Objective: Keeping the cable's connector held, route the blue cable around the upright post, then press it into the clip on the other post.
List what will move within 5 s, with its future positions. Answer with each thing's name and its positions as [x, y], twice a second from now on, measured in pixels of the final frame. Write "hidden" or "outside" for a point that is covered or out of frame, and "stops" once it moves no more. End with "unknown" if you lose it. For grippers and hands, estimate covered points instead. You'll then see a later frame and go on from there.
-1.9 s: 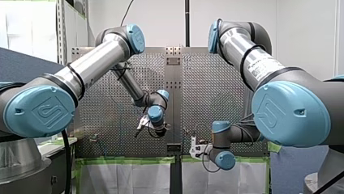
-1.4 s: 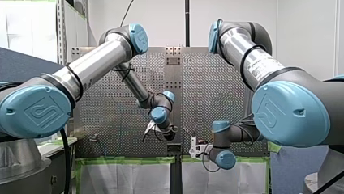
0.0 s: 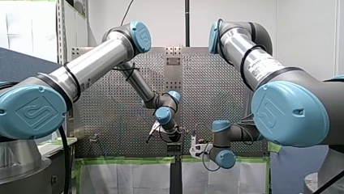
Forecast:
robot's left gripper: [178, 139] [177, 139] [178, 135] [181, 133] [182, 132] [180, 136] [180, 135] [181, 133] stops
robot's right gripper: [203, 145] [203, 145] [204, 144] [206, 139] [208, 137] [208, 137] [210, 139] [210, 137] [212, 135] stops

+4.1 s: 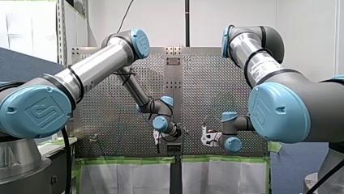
robot's right gripper: [212, 135] [214, 135] [214, 135] [214, 135] [215, 134] [215, 133] [216, 131] stops

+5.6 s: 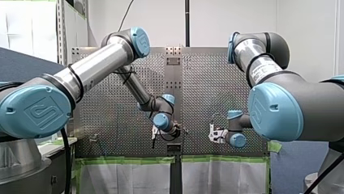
robot's left gripper: [179, 133] [181, 134] [184, 134] [183, 134] [183, 133] [184, 132] [185, 132] [185, 132] [184, 120] [176, 108] [173, 98]

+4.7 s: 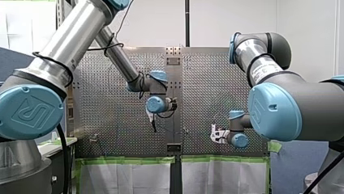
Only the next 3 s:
robot's left gripper: [175, 104] [171, 95] [166, 89] [160, 92] [153, 105] stops

